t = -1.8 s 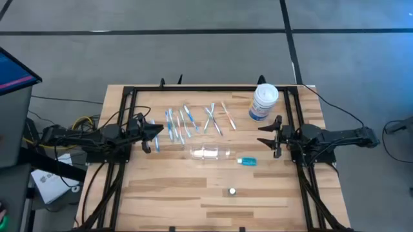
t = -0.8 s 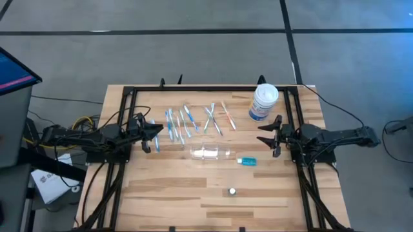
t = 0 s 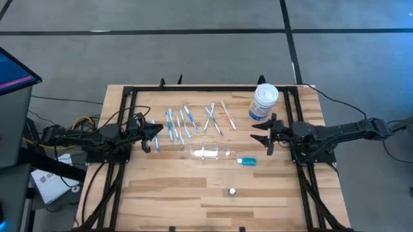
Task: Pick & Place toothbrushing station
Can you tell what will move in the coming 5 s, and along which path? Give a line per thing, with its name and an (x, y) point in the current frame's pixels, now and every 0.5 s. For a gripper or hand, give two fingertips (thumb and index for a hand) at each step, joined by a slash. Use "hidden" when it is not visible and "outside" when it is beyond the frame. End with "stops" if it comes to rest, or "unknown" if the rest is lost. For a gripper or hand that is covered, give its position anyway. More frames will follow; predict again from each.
robot's right gripper: (250, 135)/(251, 127) (235, 135)/(238, 127) (227, 128)/(231, 120) (225, 123)/(229, 116) (225, 119)/(230, 113) stops

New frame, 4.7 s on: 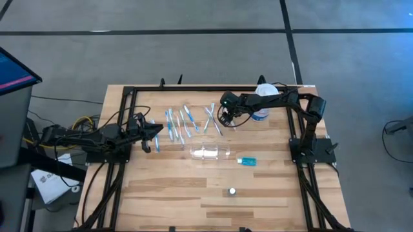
pink and white toothbrush: (228, 115) (228, 115) (228, 115) (228, 116) (226, 116) (224, 115) (217, 113) (208, 116) (198, 120) (196, 122) (194, 123)
green and white toothbrush: (209, 118) (209, 118) (209, 118) (209, 118) (205, 126) stops
robot's left gripper: (163, 126)/(164, 127) (163, 126)/(164, 127) (163, 126)/(164, 127) (163, 126)/(164, 127) (163, 126)/(164, 127) (163, 126)/(164, 127) (163, 125)/(163, 126) (162, 124)/(163, 126) (163, 123)/(163, 124) (169, 123)/(169, 124) (180, 124)/(181, 127)
robot's right gripper: (225, 116)/(230, 111) (225, 117)/(230, 112) (226, 118)/(231, 113) (226, 120)/(230, 116) (228, 118)/(228, 117) (225, 117)/(225, 117) (218, 115)/(218, 115) (210, 117)/(210, 117) (203, 122)/(203, 122) (199, 127)/(199, 127) (198, 128)/(198, 128)

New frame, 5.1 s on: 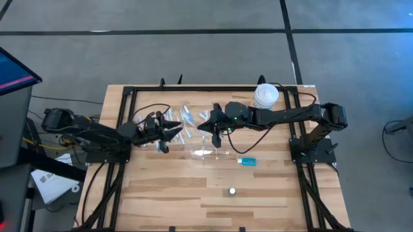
pink and white toothbrush: (194, 123) (194, 124) (194, 124) (194, 124) (193, 125) (193, 126) (193, 127) (193, 130) (190, 135) (191, 138) (194, 140)
robot's left gripper: (182, 123)/(183, 127) (188, 120)/(190, 127) (192, 119)/(193, 126) (192, 121)/(193, 124) (193, 124)/(193, 124) (193, 124)/(193, 124) (194, 126)/(194, 127) (195, 131)/(195, 132) (191, 134)/(191, 134) (192, 138)/(192, 138) (194, 139)/(195, 140)
robot's right gripper: (198, 128)/(198, 128) (198, 130)/(198, 130) (198, 130)/(198, 130) (198, 130)/(198, 130) (198, 130)/(198, 130) (200, 128)/(200, 128) (209, 129)/(209, 129) (215, 131)/(215, 131) stops

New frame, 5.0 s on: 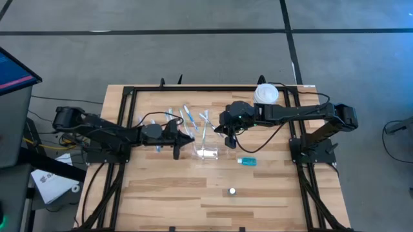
robot's left gripper: (194, 139)/(195, 140) (195, 139)/(196, 141) (195, 136)/(196, 141) (196, 134)/(197, 142) (197, 131)/(199, 140) (194, 121)/(197, 130) (189, 115)/(193, 123) (176, 108)/(183, 114) (169, 107)/(175, 110) (169, 112)/(175, 114) (166, 114)/(172, 116)

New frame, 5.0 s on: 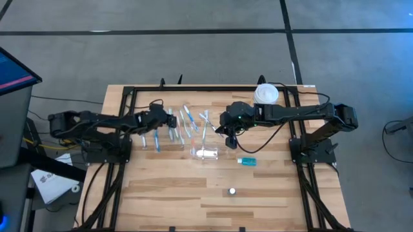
blue and white toothbrush: (169, 126) (169, 126) (169, 126) (169, 126) (169, 126) (170, 124) (171, 123) (174, 124) (179, 128) (185, 133) (191, 136)
human hand: outside outside outside outside outside outside outside outside (352, 51)/(347, 54) (351, 63)/(345, 63) (361, 90)/(356, 90)
robot's left gripper: (166, 114)/(172, 116) (163, 113)/(170, 114) (163, 115)/(169, 116) (163, 116)/(169, 116) (166, 116)/(167, 116) (168, 114)/(168, 114) (171, 111)/(171, 111) (175, 113)/(175, 113) (178, 119)/(178, 119) (185, 125)/(185, 125) (192, 128)/(192, 128)
robot's right gripper: (216, 132)/(216, 132) (216, 132)/(216, 132) (216, 132)/(216, 132) (216, 132)/(216, 132) (216, 132)/(216, 132) (216, 132)/(216, 132) (216, 132)/(216, 132) (213, 130)/(213, 130) (208, 128)/(208, 128) (204, 130)/(204, 130) (203, 130)/(203, 130)

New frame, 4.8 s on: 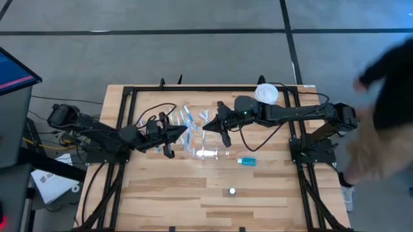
blue and white toothbrush: (188, 135) (195, 138) (199, 139) (199, 139) (199, 139) (200, 139) (200, 139) (202, 137) (206, 134) (212, 132) (221, 133)
robot's left gripper: (188, 126)/(188, 126) (197, 130)/(197, 130) (200, 131)/(200, 131) (200, 131)/(200, 131) (200, 131)/(200, 131) (200, 131)/(200, 131) (200, 131)/(200, 131) (198, 125)/(199, 128) stops
robot's right gripper: (203, 129)/(203, 129) (204, 138)/(203, 135) (203, 139)/(202, 133) (202, 138)/(201, 133) (202, 136)/(201, 130) (193, 139)/(193, 135) (194, 138)/(194, 138) (195, 136)/(195, 136) (200, 133)/(200, 132) (206, 131)/(206, 131) (214, 131)/(214, 131)

